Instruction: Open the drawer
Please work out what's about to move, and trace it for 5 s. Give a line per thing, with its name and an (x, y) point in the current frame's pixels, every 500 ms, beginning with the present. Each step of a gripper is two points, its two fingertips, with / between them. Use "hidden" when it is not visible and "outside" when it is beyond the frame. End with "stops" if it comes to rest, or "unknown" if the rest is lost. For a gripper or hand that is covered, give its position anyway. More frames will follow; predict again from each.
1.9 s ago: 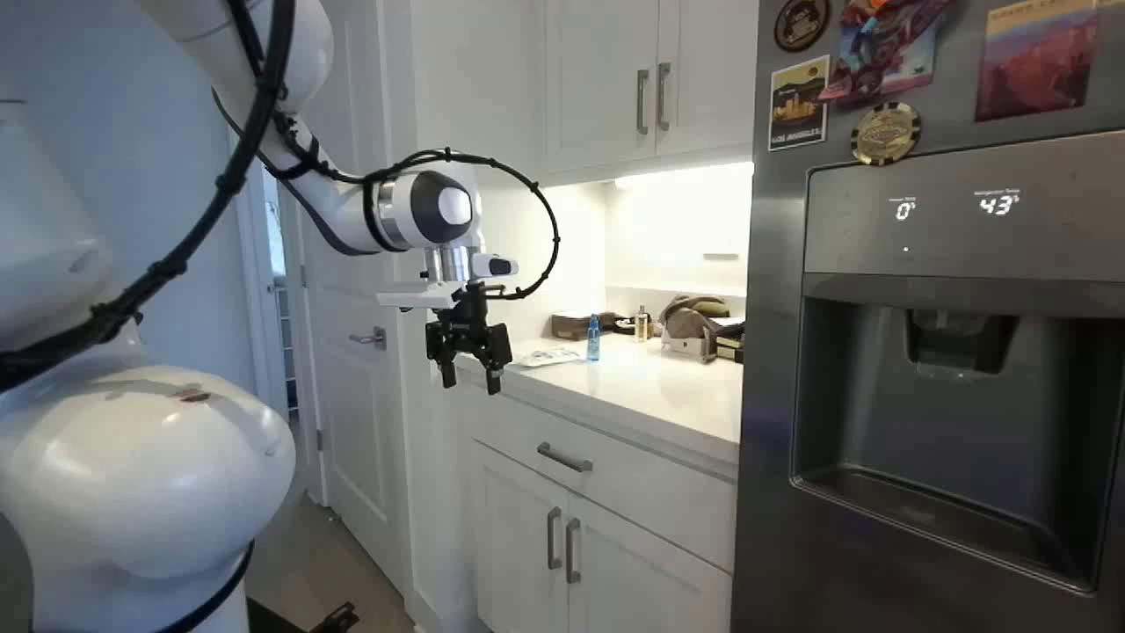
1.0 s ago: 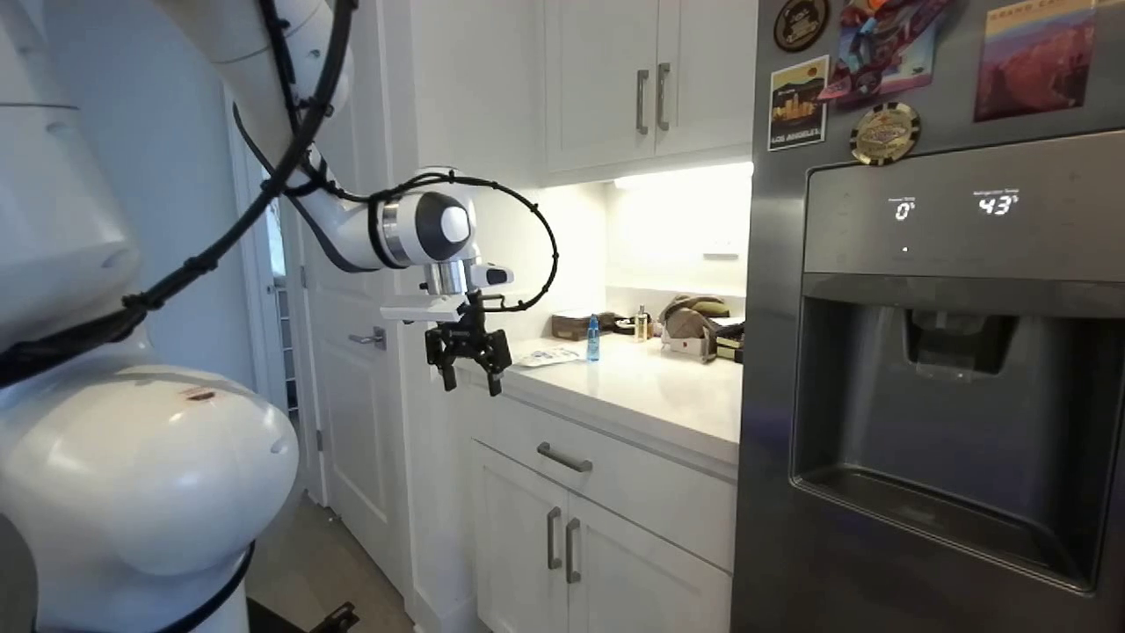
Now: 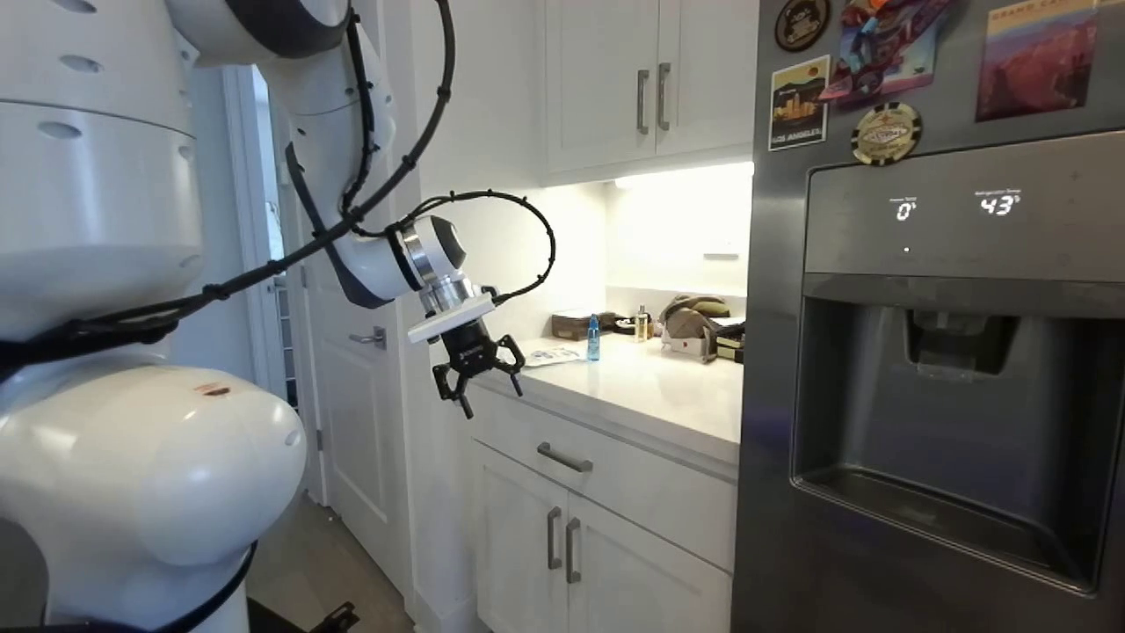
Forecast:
gripper: (519, 396)/(473, 416) (521, 389)/(477, 413) (518, 395)/(474, 419) (516, 388)/(477, 419) (498, 389)/(465, 424) (501, 401)/(475, 440) (511, 449)/(490, 487) (519, 437)/(505, 474) (530, 436)/(518, 473) (539, 437)/(530, 472) (552, 437)/(543, 471)

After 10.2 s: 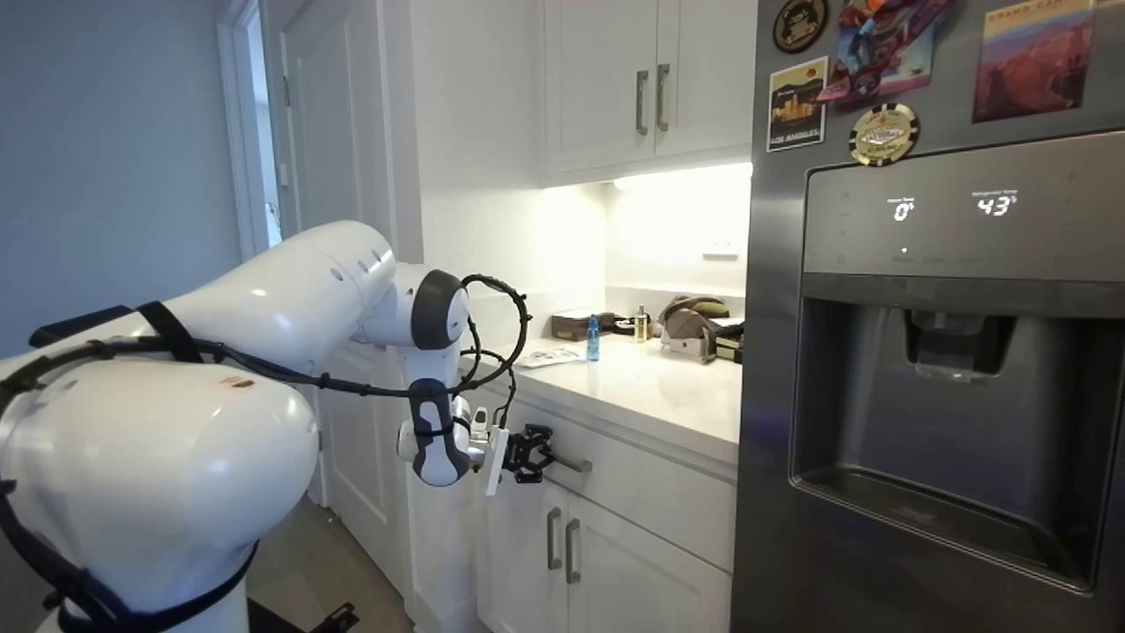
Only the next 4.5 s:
white drawer with metal handle: (584, 466) (584, 466) (584, 466) (583, 469) (582, 471) (579, 477) (575, 485) (569, 493) (563, 500) (556, 508)
gripper: (559, 456)/(558, 460) (559, 457)/(558, 461) (559, 457)/(558, 461) (558, 460)/(556, 464) (548, 465)/(546, 469) (537, 470)/(535, 474) (517, 479)/(514, 483) (495, 490)/(492, 494) (469, 502)/(466, 506) (441, 516)/(437, 520)

